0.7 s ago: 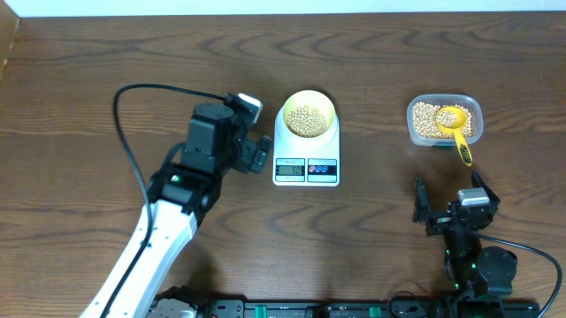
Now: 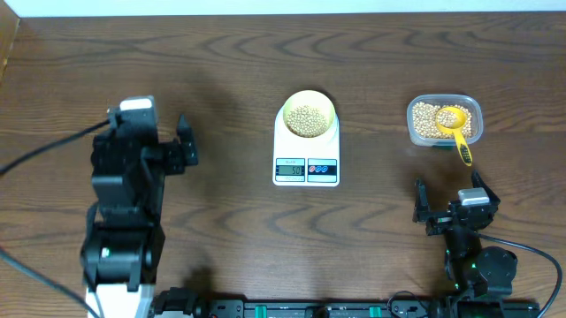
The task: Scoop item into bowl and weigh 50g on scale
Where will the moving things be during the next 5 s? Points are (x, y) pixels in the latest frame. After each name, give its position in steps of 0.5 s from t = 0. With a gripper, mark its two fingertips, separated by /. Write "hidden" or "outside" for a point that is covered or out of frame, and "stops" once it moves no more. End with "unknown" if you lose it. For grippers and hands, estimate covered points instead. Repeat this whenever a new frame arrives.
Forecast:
robot's left gripper: (126, 122)/(182, 119) (122, 157)/(179, 151) (117, 170)/(172, 158) (125, 171)/(177, 159) (129, 178)/(179, 166) (134, 180)/(183, 168) (136, 178)/(184, 167) (159, 180)/(206, 178) stops

